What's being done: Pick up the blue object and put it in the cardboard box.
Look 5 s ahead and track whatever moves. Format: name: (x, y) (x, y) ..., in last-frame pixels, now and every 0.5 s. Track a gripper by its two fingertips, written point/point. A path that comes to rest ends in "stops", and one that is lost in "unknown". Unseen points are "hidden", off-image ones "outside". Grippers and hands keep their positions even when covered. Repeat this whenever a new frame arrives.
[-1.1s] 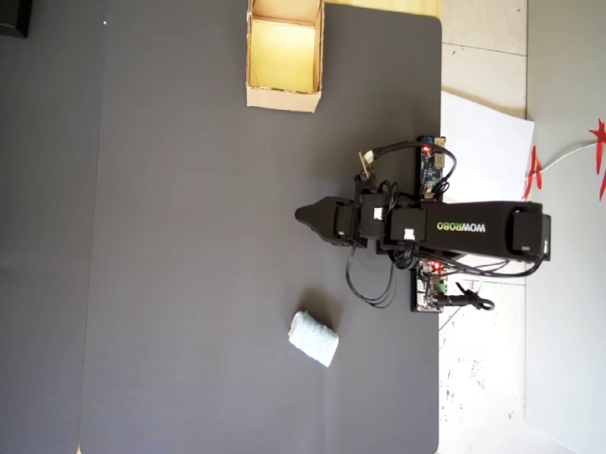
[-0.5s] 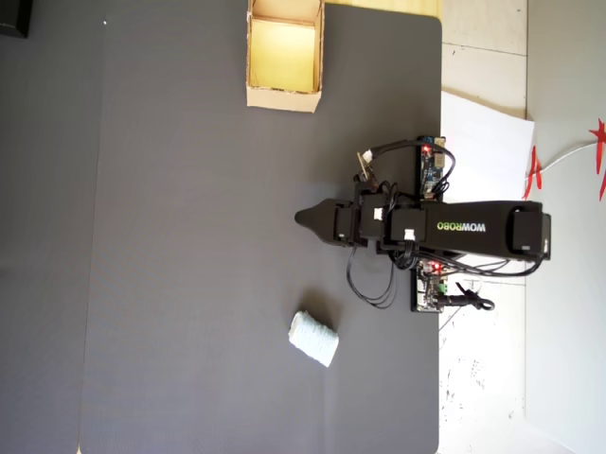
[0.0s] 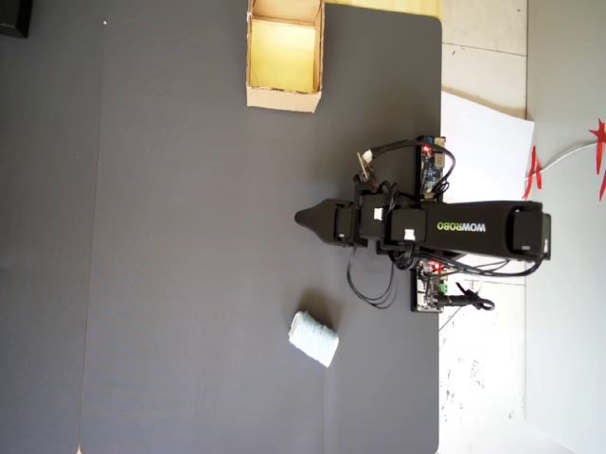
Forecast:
light blue spool of thread: (313, 339) (313, 339) (313, 339) (313, 339) (313, 339) (313, 339) (313, 339) (313, 340) (315, 340) (312, 335) (297, 314)
black robot gripper: (295, 218)/(302, 219) (299, 246)/(304, 246) (303, 275)/(306, 272) (308, 302)/(311, 297) (316, 317)/(320, 311) (318, 331)/(325, 318) (312, 346)/(328, 323) (307, 357)/(328, 328) (306, 357)/(326, 331) (302, 352)/(323, 330) (285, 329)/(309, 310)

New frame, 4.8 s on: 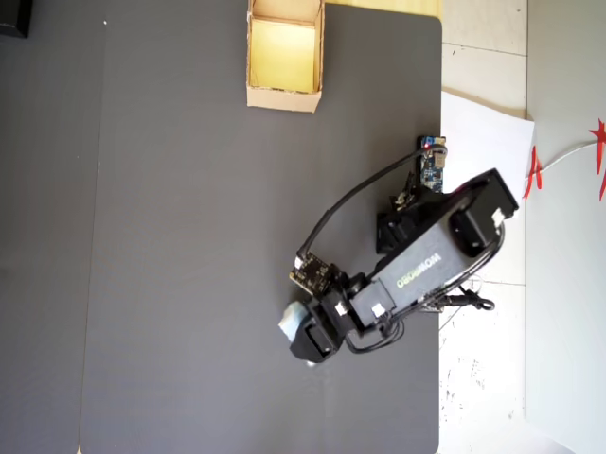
light blue spool of thread: (302, 333) (289, 286) (291, 204) (292, 133) (286, 102) (279, 70) (274, 45) stops
black robot gripper: (292, 351)/(315, 328) (275, 297)/(300, 283) (277, 201)/(298, 208) (280, 116)/(296, 141) (283, 78)/(295, 110) (286, 41)/(294, 78) (283, 37)/(288, 74) (273, 154)/(283, 171) (285, 223)/(293, 224) (293, 223)/(299, 224) (294, 224)/(301, 225)

